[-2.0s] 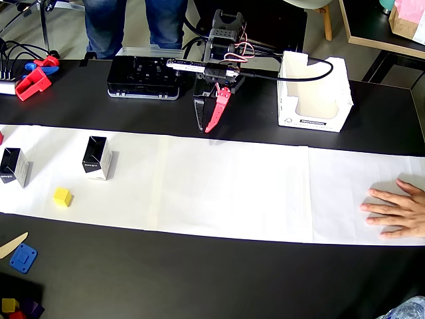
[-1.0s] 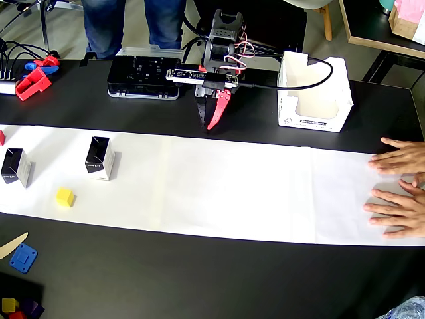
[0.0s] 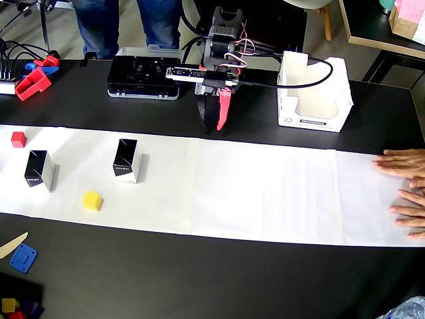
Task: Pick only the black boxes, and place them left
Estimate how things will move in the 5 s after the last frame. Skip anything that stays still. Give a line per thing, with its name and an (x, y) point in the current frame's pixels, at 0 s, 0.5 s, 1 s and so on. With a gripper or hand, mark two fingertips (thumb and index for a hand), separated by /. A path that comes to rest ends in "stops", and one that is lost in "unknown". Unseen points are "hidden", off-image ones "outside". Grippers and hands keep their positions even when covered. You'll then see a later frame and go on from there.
black and white box: (127, 161) (141, 162) (156, 163) (171, 164) (187, 167) (215, 150) (243, 134) (268, 117) (290, 100) (311, 84) (315, 85)
black and white box: (39, 171) (52, 172) (65, 174) (78, 175) (93, 177) (105, 179) (117, 180) (128, 181) (139, 182) (149, 183) (159, 185)
black and white box: hidden hidden hidden (0, 142) (6, 143) (15, 143) (23, 144) (32, 145) (40, 145) (48, 146) (57, 148)
yellow cube: (92, 201) (107, 202) (121, 204) (135, 205) (151, 208) (164, 209) (176, 211) (188, 212) (198, 212) (209, 213) (220, 215)
red cube: (19, 140) (30, 140) (42, 141) (53, 142) (66, 144) (76, 145) (87, 146) (97, 147) (105, 148) (114, 149) (124, 150)
green cube: hidden hidden hidden (7, 189) (20, 191) (30, 193) (40, 194) (49, 196) (58, 197) (67, 198) (77, 199)
hand on the left: (421, 188)/(398, 192) (422, 187)/(400, 193) (423, 186)/(403, 194) (424, 185)/(406, 195) (424, 185)/(402, 194) (424, 186)/(402, 195) (424, 186)/(402, 195) (424, 188)/(402, 195) (422, 193)/(401, 195) (421, 198)/(400, 194) (421, 185)/(418, 190)
hand on the right: (410, 185)/(375, 167) (415, 188)/(386, 172) (420, 190)/(397, 177) (424, 192)/(408, 181) (415, 180)/(382, 161) (419, 180)/(389, 161) (422, 179)/(397, 161) (424, 179)/(402, 162) (424, 181)/(402, 164) (424, 183)/(402, 165) (422, 186)/(393, 161)
gripper: (207, 128)/(217, 130) (207, 102)/(241, 106) (167, 106)/(211, 112) (145, 142)/(188, 150) (172, 166)/(213, 173) (183, 175)/(196, 178) (223, 145)/(236, 148) (280, 118)/(294, 120) (318, 73)/(332, 72) (305, 75)/(335, 75) (313, 91)/(345, 82)

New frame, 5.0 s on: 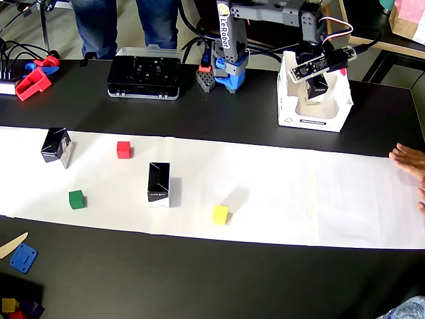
black and white box: (159, 185) (168, 185) (178, 186) (188, 187) (199, 188) (208, 189) (217, 186) (243, 163) (296, 115) (311, 106) (326, 98)
black and white box: (57, 148) (64, 148) (73, 149) (81, 150) (90, 151) (98, 152) (108, 153) (121, 154) (133, 155) (147, 156) (160, 157)
yellow cube: (220, 215) (230, 215) (240, 216) (250, 217) (259, 218) (269, 219) (280, 220) (294, 221) (306, 221) (319, 222) (333, 222)
red cube: (124, 150) (132, 150) (141, 151) (150, 152) (159, 153) (168, 154) (178, 155) (192, 156) (203, 156) (217, 157) (230, 158)
green cube: (77, 199) (86, 200) (95, 201) (104, 203) (112, 204) (122, 205) (133, 206) (147, 208) (160, 208) (174, 209) (189, 210)
hand on the left: (421, 185)/(418, 190) outside outside outside (423, 188)/(422, 202) outside (424, 176)/(416, 185) outside (424, 173)/(417, 183) (423, 177)/(418, 189) (422, 180)/(419, 194)
hand on the right: (422, 186)/(393, 161) (424, 184)/(400, 165) (424, 185)/(399, 163) (424, 187)/(398, 161) (424, 187)/(401, 161) (424, 180)/(409, 160) (424, 170)/(413, 153) (423, 179)/(400, 156) (424, 179)/(409, 161) (424, 178)/(413, 163) (424, 178)/(417, 165)
gripper: (313, 91)/(345, 82) (263, 115)/(313, 108) (212, 118)/(265, 122) (181, 140)/(234, 148) (175, 165)/(227, 172) (182, 184)/(231, 190) (204, 194)/(222, 196) (235, 164)/(251, 165) (297, 110)/(314, 108) (318, 76)/(334, 75) (322, 90)/(337, 91)

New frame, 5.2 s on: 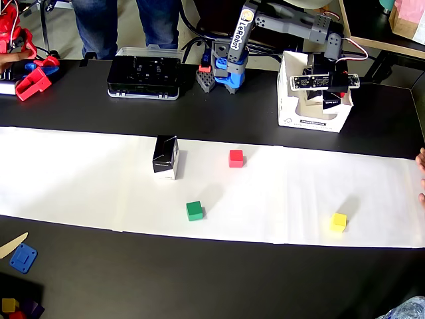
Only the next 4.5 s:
black and white box: (332, 94) (329, 103) stops
black and white box: (166, 158) (182, 159) (198, 160) (213, 162) (227, 162) (239, 159) (277, 127) (312, 90) (303, 85) (299, 98)
yellow cube: (338, 223) (353, 223) (367, 224) (380, 226) (392, 226) (402, 226) (414, 227) (422, 227) (424, 226) (424, 220)
red cube: (236, 159) (252, 160) (267, 161) (281, 163) (294, 164) (306, 165) (320, 166) (332, 167) (343, 169) (355, 169)
green cube: (195, 211) (212, 213) (228, 214) (243, 216) (258, 217) (271, 217) (287, 218) (300, 219) (313, 220) (327, 221)
hand on the right: (424, 178)/(419, 165) (424, 177)/(421, 164) (424, 174)/(421, 161) outside (424, 171)/(417, 154) (424, 169)/(421, 155) (424, 162)/(420, 148) (424, 169)/(420, 155) outside (424, 171)/(421, 159)
gripper: (321, 99)/(339, 100) (297, 96)/(334, 83) (232, 110)/(281, 108) (207, 133)/(258, 139) (215, 151)/(262, 159) (232, 165)/(246, 168) (263, 130)/(277, 133) (317, 84)/(331, 83) (288, 87)/(307, 88) (289, 87)/(325, 70)

